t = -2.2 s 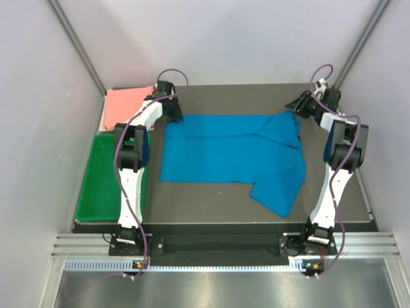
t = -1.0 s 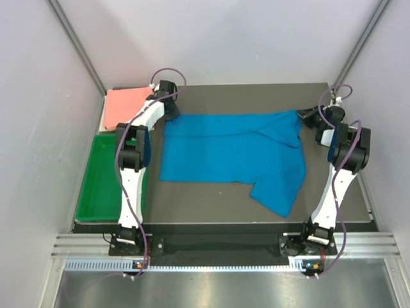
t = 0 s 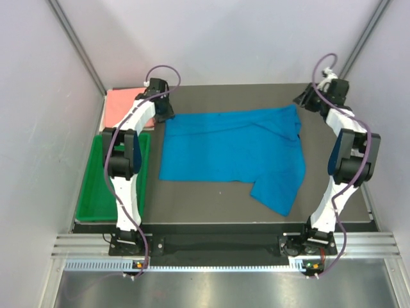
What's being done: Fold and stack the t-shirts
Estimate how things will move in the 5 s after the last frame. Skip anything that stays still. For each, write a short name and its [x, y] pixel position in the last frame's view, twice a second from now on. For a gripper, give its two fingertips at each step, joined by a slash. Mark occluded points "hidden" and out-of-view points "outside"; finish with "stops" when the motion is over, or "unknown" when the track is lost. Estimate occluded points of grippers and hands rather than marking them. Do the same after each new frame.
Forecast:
robot's left gripper: [166, 122]/[172, 119] [170, 135]/[175, 132] [168, 133]/[173, 131] [164, 129]/[169, 128] [163, 129]/[169, 128] [162, 128]/[167, 127] [158, 129]/[164, 127] [166, 128]/[173, 126] [186, 163]/[193, 162] [186, 166]/[193, 166] [184, 162]/[192, 162]
robot's right gripper: [293, 101]/[299, 103] [270, 124]/[277, 123] [270, 124]/[272, 124] [271, 122]/[271, 122] [264, 143]/[264, 143] [272, 135]/[272, 135] [261, 147]/[264, 144] [267, 136]/[272, 135] [307, 136]/[316, 141] [297, 128]/[304, 131] [296, 121]/[297, 122]

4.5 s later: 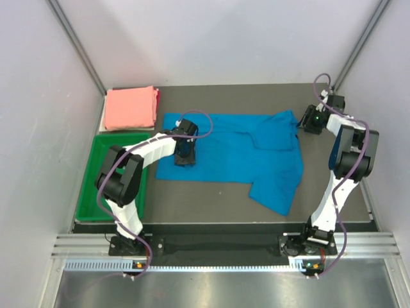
blue t-shirt: [236, 153] [236, 153] [238, 149] [240, 146] stops
robot's left gripper: [185, 166]/[192, 166] [184, 162]/[192, 161] [185, 160]/[192, 159] [185, 153]/[192, 153] [174, 152]/[183, 151] [164, 159]/[171, 155] [166, 164]/[171, 158] [167, 172]/[172, 165] [164, 175]/[167, 168] [170, 181]/[173, 175] [168, 180]/[168, 179]
robot's right gripper: [297, 127]/[304, 130] [296, 121]/[297, 122] [298, 115]/[298, 115] [298, 109]/[302, 111] [314, 127]/[321, 135] [292, 188]/[300, 194] [291, 199]/[297, 205] [294, 202]/[294, 202] [306, 194]/[306, 194] [310, 188]/[310, 188] [310, 188]/[310, 188]

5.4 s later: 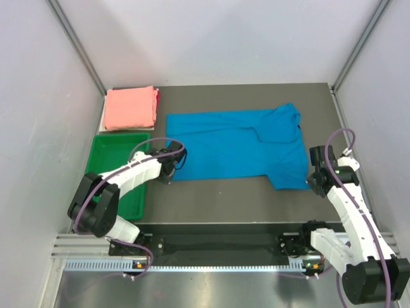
robot's left gripper: [166, 177]/[166, 177] [165, 179]/[167, 175] [166, 185]/[168, 180] [166, 184]/[168, 179] [167, 183]/[168, 179] [168, 180]/[168, 180] [164, 181]/[164, 181] [165, 166]/[165, 166] [159, 150]/[159, 150] [163, 145]/[163, 145] [165, 142]/[165, 142]
robot's right gripper: [317, 187]/[317, 187] [314, 187]/[314, 187] [313, 188]/[313, 188] [313, 188]/[313, 188] [313, 188]/[313, 188] [313, 188]/[313, 188] [321, 187]/[321, 187] [318, 174]/[318, 174] [301, 129]/[301, 129] [303, 125]/[303, 125] [309, 127]/[309, 127]

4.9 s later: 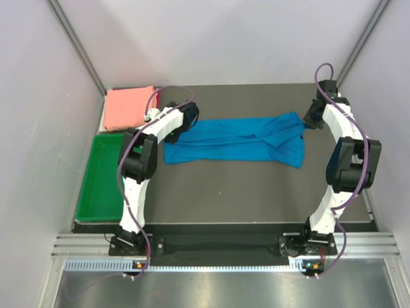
blue t-shirt: [237, 140] [237, 139] [237, 139] [237, 139] [237, 139] [237, 139] [236, 139] [236, 140] [237, 144] [238, 148] [238, 148]
robot's left gripper: [165, 142]/[165, 142] [166, 144]/[166, 144] [164, 137]/[168, 132] [171, 158]/[176, 155] [172, 163]/[178, 160] [173, 160]/[173, 160] [169, 161]/[173, 159] [171, 160]/[171, 160] [167, 163]/[167, 163] [163, 166]/[167, 165] [169, 155]/[175, 154]
robot's right gripper: [307, 127]/[307, 127] [311, 122]/[311, 122] [301, 123]/[308, 128] [303, 151]/[310, 158] [303, 157]/[307, 162] [314, 167]/[314, 167] [299, 160]/[304, 165] [301, 165]/[301, 166] [310, 169]/[310, 169] [311, 176]/[316, 179] [294, 156]/[302, 162]

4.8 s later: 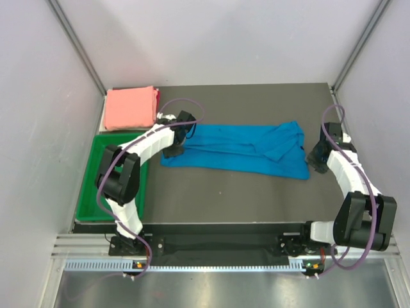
robot's left gripper: [167, 158]/[172, 156] [169, 157]/[173, 155] [168, 151]/[173, 150] [162, 154]/[167, 153] [161, 155]/[165, 153] [159, 157]/[163, 156] [168, 154]/[173, 153] [168, 149]/[173, 148] [168, 149]/[173, 148] [175, 155]/[180, 154] [167, 164]/[173, 164]
robot's right gripper: [309, 164]/[316, 169] [280, 149]/[288, 157] [275, 151]/[281, 159] [276, 143]/[276, 143] [263, 132]/[265, 132] [260, 130]/[274, 134] [270, 138]/[280, 146] [264, 135]/[270, 142] [249, 129]/[257, 131] [268, 133]/[277, 138] [308, 161]/[316, 170]

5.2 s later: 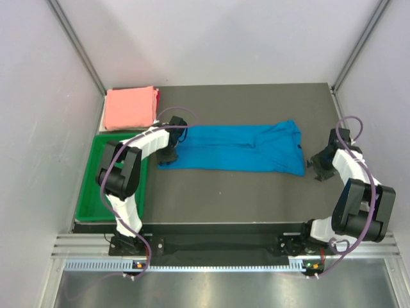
robot's left gripper: [161, 165]/[167, 164] [159, 164]/[164, 164] [158, 164]/[162, 163] [155, 163]/[159, 163] [159, 161]/[164, 161] [164, 157]/[169, 156] stops
robot's right gripper: [310, 168]/[316, 177] [302, 172]/[306, 180] [305, 172]/[305, 172] [307, 165]/[310, 169] [303, 145]/[311, 153] [298, 148]/[300, 151] [298, 148]/[298, 149] [299, 149]/[299, 149] [309, 147]/[309, 147] [302, 149]/[306, 152] [303, 164]/[307, 167]

